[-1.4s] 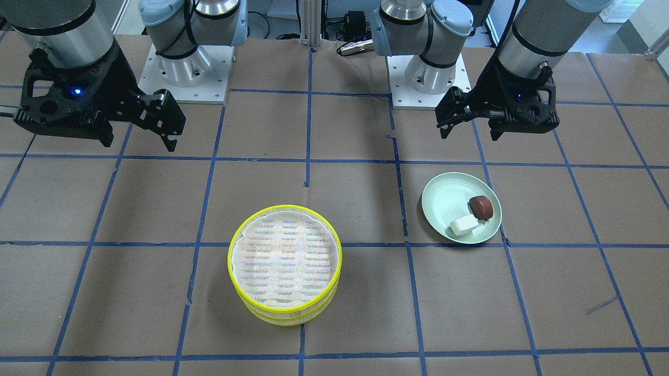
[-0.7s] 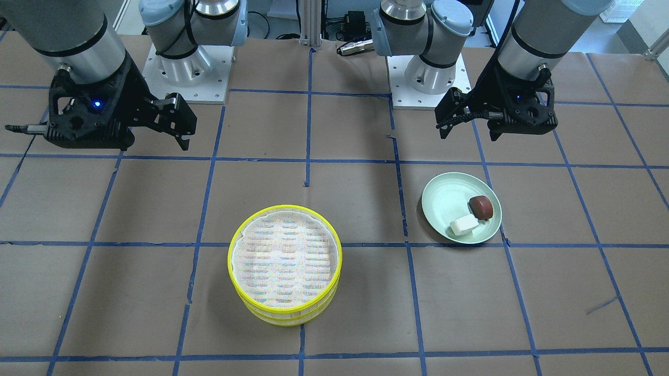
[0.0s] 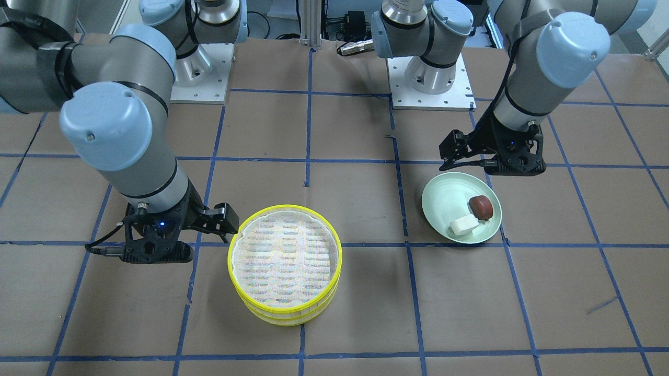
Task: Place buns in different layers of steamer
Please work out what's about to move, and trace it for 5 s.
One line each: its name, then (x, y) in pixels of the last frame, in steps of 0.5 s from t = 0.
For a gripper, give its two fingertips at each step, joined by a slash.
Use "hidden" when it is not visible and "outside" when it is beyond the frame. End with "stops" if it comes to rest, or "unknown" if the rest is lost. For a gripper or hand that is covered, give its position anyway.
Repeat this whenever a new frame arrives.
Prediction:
yellow-rimmed steamer layer: (284, 261) (284, 261) (284, 261) (285, 262) (278, 262) (233, 257) (183, 252) (132, 248) (132, 248) (132, 247) (151, 251)
white bun: (463, 223) hidden hidden hidden hidden hidden hidden (430, 243) (372, 256) (315, 269) (285, 276)
robot's left gripper: (488, 165)/(447, 164) (495, 203)/(455, 200) (487, 224)/(453, 219) (484, 231)/(448, 226) (480, 224)/(448, 221) (477, 225)/(456, 224) (459, 234)/(452, 234) (410, 232)/(404, 232) (354, 256)/(349, 257) (322, 262)/(310, 264) (338, 255)/(300, 261)
robot's right gripper: (225, 236)/(175, 237) (247, 253)/(203, 253) (258, 256)/(217, 256) (243, 259)/(227, 259) (233, 259)/(229, 259) (190, 249)/(186, 248) (93, 247)/(88, 247) (67, 252)/(62, 252) (69, 249)/(64, 249) (72, 248)/(67, 248) (75, 247)/(70, 248)

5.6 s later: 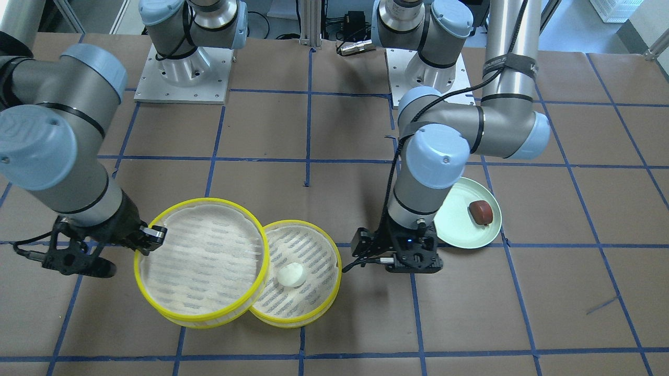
yellow-rimmed steamer layer: (202, 262) (232, 263) (263, 264) (285, 264) stops
brown bun: (481, 212) (481, 212) (481, 212) (481, 212) (481, 212) (483, 215) (485, 217) (487, 220) (438, 234) (385, 250) (339, 263)
robot's left gripper: (402, 262)/(361, 262) (460, 237)/(421, 237) (478, 209)/(442, 211) (501, 199)/(466, 200) (499, 200)/(465, 201) (497, 204)/(465, 205) (489, 207)/(471, 207) (489, 215)/(484, 215) (473, 218)/(468, 218) (399, 230)/(396, 231) (328, 257)/(325, 258)
robot's right gripper: (144, 249)/(140, 249) (209, 252)/(205, 251) (233, 250)/(229, 248) (235, 248)/(231, 247) (235, 244)/(231, 243) (245, 245)/(225, 239) (235, 237)/(196, 228) (168, 201)/(120, 196) (173, 177)/(119, 173) stops

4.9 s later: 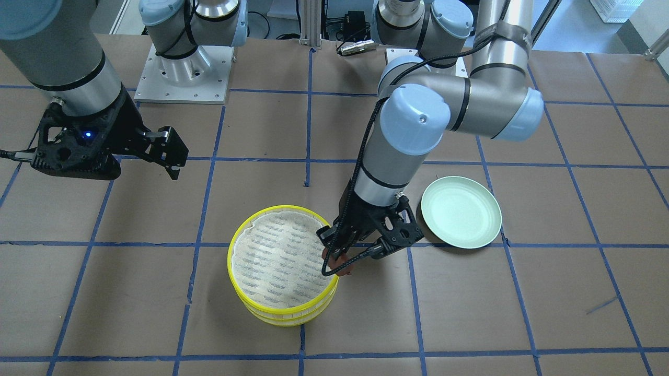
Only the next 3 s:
brown bun: (341, 262) (330, 265) (319, 268) (311, 269) stops
robot's left gripper: (337, 253)/(334, 255) (324, 256)/(307, 264) (337, 251)/(300, 263) (360, 247)/(318, 252) (451, 228)/(407, 226) (486, 167)/(441, 166) (485, 148)/(439, 145)
robot's right gripper: (175, 175)/(119, 171) (175, 175)/(120, 171) (175, 175)/(120, 171) (182, 190)/(128, 186) (182, 196)/(128, 193) (175, 183)/(119, 179) (173, 182)/(117, 178)

